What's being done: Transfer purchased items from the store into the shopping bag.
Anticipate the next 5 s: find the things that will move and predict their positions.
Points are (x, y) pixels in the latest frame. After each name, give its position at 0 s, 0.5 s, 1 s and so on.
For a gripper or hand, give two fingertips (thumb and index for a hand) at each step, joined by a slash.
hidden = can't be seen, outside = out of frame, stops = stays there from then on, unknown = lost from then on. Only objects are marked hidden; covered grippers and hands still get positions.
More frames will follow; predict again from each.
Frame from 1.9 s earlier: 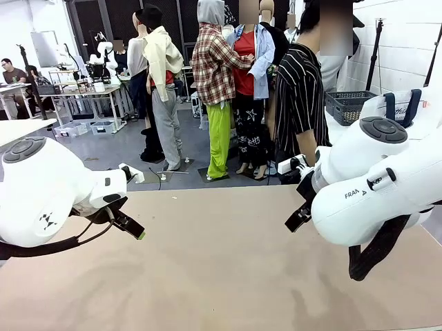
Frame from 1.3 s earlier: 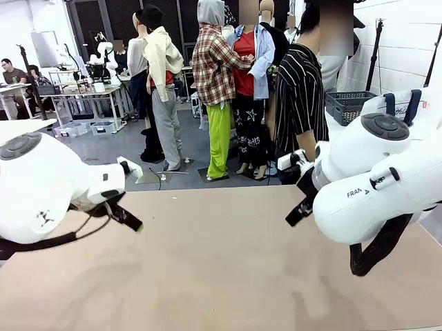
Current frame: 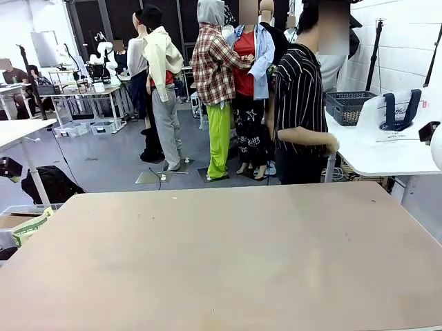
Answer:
white shopping bag with blue handles: (395, 117) (395, 117) (394, 116) (383, 114) (361, 116) (325, 128) (280, 140) (242, 148) (204, 156) (187, 195) (185, 205)
hand on the left: (336, 141)/(337, 150) (357, 124)/(365, 129) (365, 114)/(374, 117) (354, 105)/(362, 106) (330, 101)/(339, 102) (290, 111)/(299, 112) (243, 122)/(251, 123) (227, 128)/(230, 131) (210, 133)/(209, 139) (200, 162)/(204, 172) (202, 166)/(205, 175)
hand on the right: outside outside outside (338, 100)/(343, 103) (356, 82)/(363, 80) (316, 96)/(325, 106) (278, 88)/(285, 96) (293, 133)/(298, 140) (307, 177)/(311, 185) (296, 186)/(299, 193) (288, 185)/(292, 193)

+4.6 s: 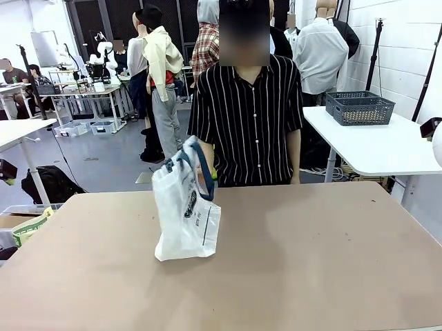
hand on the left: (198, 169)/(204, 179) (202, 165)/(206, 174) outside outside outside outside (257, 187)/(257, 194) (294, 167)/(298, 175) (313, 152)/(318, 158) (333, 137)/(338, 141) outside
hand on the right: (292, 185)/(296, 193) (287, 185)/(291, 193) (281, 187)/(285, 194) (283, 189)/(286, 196) (281, 185)/(286, 190) (279, 180)/(284, 183) (278, 170)/(280, 177) outside outside outside outside
robot's left gripper: (14, 184)/outside (14, 184)/outside (14, 184)/outside (70, 158)/(39, 160) (109, 153)/(83, 155) (127, 141)/(102, 145) (175, 123)/(155, 130) (178, 132)/(158, 138) (186, 136)/(166, 143) (186, 143)/(166, 151) (187, 147)/(167, 154)
robot's right gripper: outside/(431, 137) outside/(431, 137) outside/(431, 137) (393, 121)/(356, 127) (342, 123)/(309, 130) (336, 122)/(303, 128) (276, 127)/(245, 131) (272, 128)/(241, 132) (230, 144)/(198, 147) (207, 155)/(175, 155) (206, 162)/(174, 163)

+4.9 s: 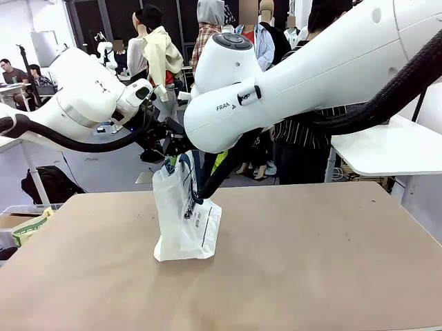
white shopping bag with blue handles: (185, 205) (185, 205) (185, 205) (184, 204) (183, 194) (176, 183) (172, 190) (170, 206) stops
dark grey plastic basket: (359, 108) (359, 108) (358, 109) (348, 113) (345, 114) (341, 118) (332, 127) (306, 141) (288, 153) (289, 168) (287, 182)
brown spiral notebook: hidden hidden hidden hidden hidden hidden hidden (298, 145) (278, 155) (277, 169) (273, 183)
hand on the left: outside outside outside outside (325, 120)/(331, 127) (330, 124)/(340, 132) (312, 130)/(323, 137) (286, 140)/(295, 148) outside outside (249, 162)/(248, 177)
robot's left gripper: (187, 146)/(167, 153) (183, 153)/(162, 159) (181, 158)/(169, 162) (177, 161)/(175, 162) (165, 157)/(164, 157) (135, 157)/(135, 157) (126, 170)/(125, 170) (127, 184)/(126, 184) stops
robot's right gripper: (205, 160)/(174, 160) (207, 168)/(176, 169) (202, 168)/(177, 169) (194, 170)/(186, 170) (202, 163)/(201, 163) (214, 160)/(214, 160) (211, 169)/(211, 169) (208, 186)/(207, 186) stops

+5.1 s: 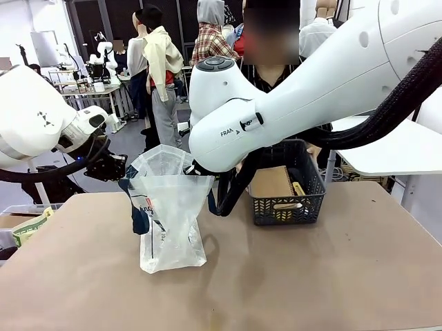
dark grey plastic basket: (286, 185) (287, 199) (288, 204) stops
brown spiral notebook: (271, 185) (273, 200) (274, 206) (274, 206) (274, 206) (274, 206) (274, 206) (274, 206) (268, 198) (232, 150) (183, 81)
yellow and black utility knife: (299, 190) (301, 203) (302, 208) stops
white glue tube: (297, 205) (298, 218) (298, 222) stops
hand on the left: (246, 164)/(246, 179) (247, 182)/(247, 200) (248, 190)/(248, 207) (247, 193)/(249, 205) (247, 193)/(249, 205) (247, 193)/(249, 205) (262, 189)/(260, 199) (292, 190)/(282, 195) (283, 191)/(273, 198) (232, 138)/(225, 144) (178, 72)/(170, 74)
hand on the right: (307, 150)/(317, 161) (309, 165)/(318, 176) (310, 170)/(318, 181) stops

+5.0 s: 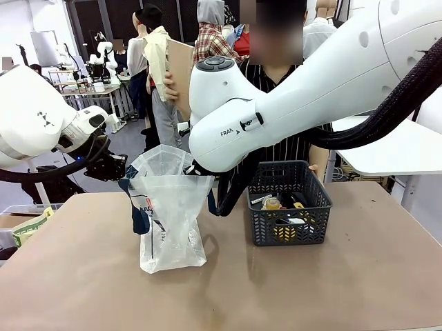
brown spiral notebook: (183, 81) (154, 133) (163, 184) (168, 210) (171, 217) stops
yellow and black utility knife: (300, 208) (300, 208) (300, 208) (300, 208) (300, 208) (300, 209) (300, 210) (300, 211) (297, 191) (285, 157) (248, 139)
white glue tube: (298, 222) (298, 222) (298, 222) (298, 222) (298, 222) (298, 222) hidden hidden (294, 184) hidden hidden
hand on the left: (178, 72)/(170, 74) (149, 113)/(149, 122) (155, 156)/(150, 162) (160, 175)/(151, 178) (170, 165)/(162, 168) (201, 153)/(197, 160) (256, 180)/(249, 191) (311, 206)/(302, 221) (298, 186)/(298, 204) (282, 153)/(282, 167) (248, 135)/(244, 146)

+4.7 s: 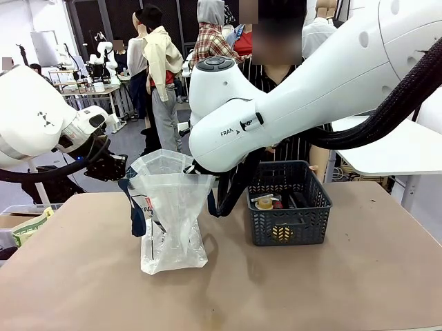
yellow and black utility knife: (278, 143) (229, 137) (180, 131) (151, 141) hidden hidden hidden hidden hidden hidden hidden
hand on the left: (274, 139)/(273, 151) (231, 132)/(224, 143) (189, 126)/(176, 134) (163, 139)/(146, 144) (170, 174)/(153, 181) (205, 176)/(182, 188) (259, 185)/(246, 200) (296, 193)/(289, 209) (301, 203)/(292, 214) (299, 193)/(294, 208) (242, 154)/(237, 165)

